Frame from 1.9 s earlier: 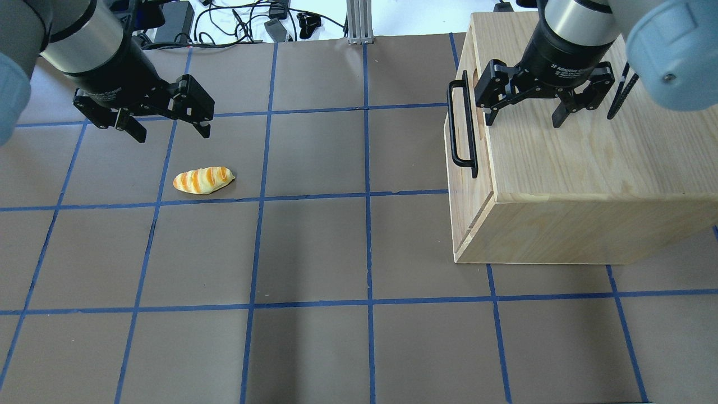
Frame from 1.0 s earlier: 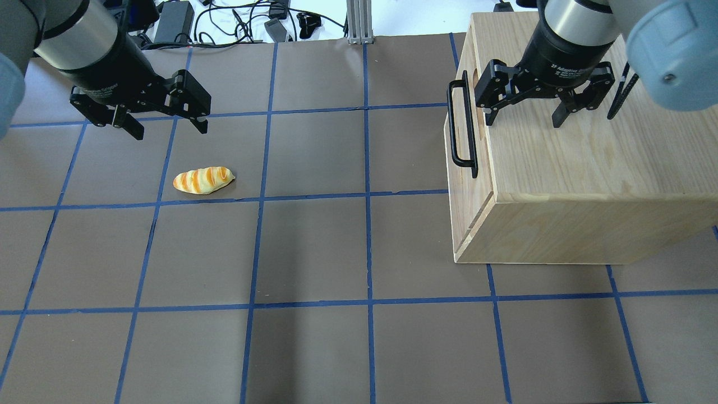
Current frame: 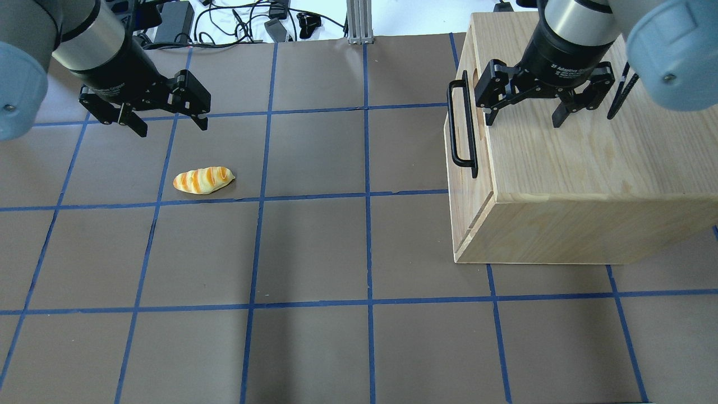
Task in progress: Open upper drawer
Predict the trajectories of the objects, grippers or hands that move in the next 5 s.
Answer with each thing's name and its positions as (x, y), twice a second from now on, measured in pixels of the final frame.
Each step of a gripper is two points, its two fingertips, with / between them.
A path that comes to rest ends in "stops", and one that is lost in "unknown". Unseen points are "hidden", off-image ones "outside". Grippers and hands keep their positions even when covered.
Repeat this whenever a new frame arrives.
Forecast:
robot's left gripper: (152, 133)/(206, 126) (203, 122)/(253, 111) (270, 111)/(319, 105) (330, 112)/(379, 101) (358, 126)/(406, 106) (377, 135)/(422, 110) (398, 137)/(443, 110) (405, 142)/(450, 114) (412, 144)/(456, 116) (414, 146)/(458, 119) (414, 149)/(457, 122)

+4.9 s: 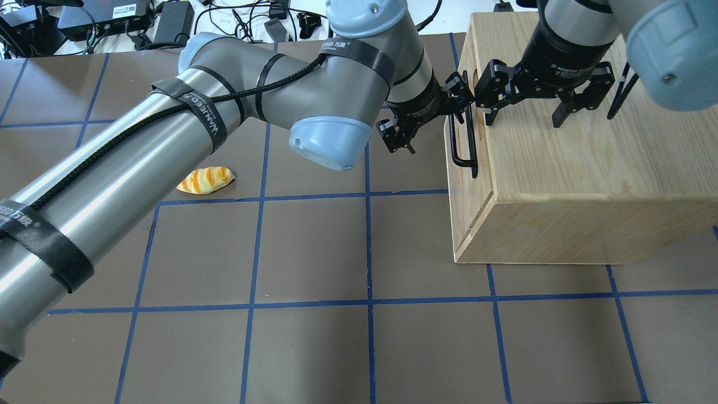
wooden drawer with black handle: (536, 128) (536, 128) (536, 128) (532, 128) (522, 128) (507, 128) (493, 128) (476, 128) (458, 128) (445, 128) (434, 128)
robot's left gripper: (414, 148)/(457, 121) (414, 151)/(457, 125) (413, 152)/(457, 127) (406, 148)/(451, 127) (398, 143)/(444, 122) (386, 135)/(431, 114) (366, 127)/(411, 107) (347, 121)/(392, 101) (334, 118)/(377, 99) (322, 117)/(366, 98) (311, 115)/(355, 98)

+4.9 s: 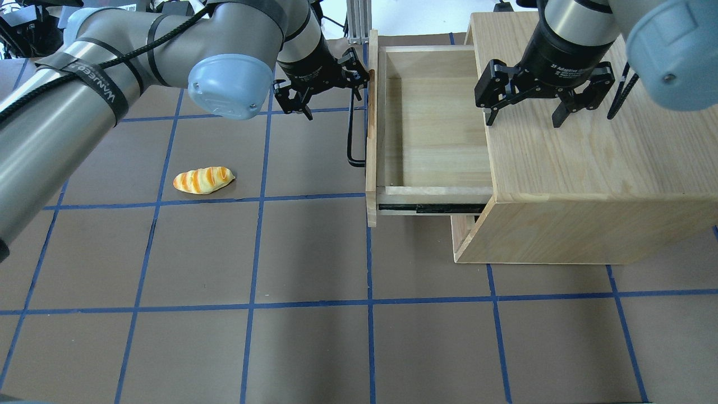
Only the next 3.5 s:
wooden drawer with black handle: (435, 128) (428, 128) (422, 128) stops
robot's left gripper: (312, 115)/(356, 97) (300, 113)/(344, 95) (293, 113)/(338, 96) (286, 106)/(333, 88) (253, 92)/(304, 79) (190, 101)/(249, 100) (167, 117)/(226, 119) (135, 118)/(195, 116)

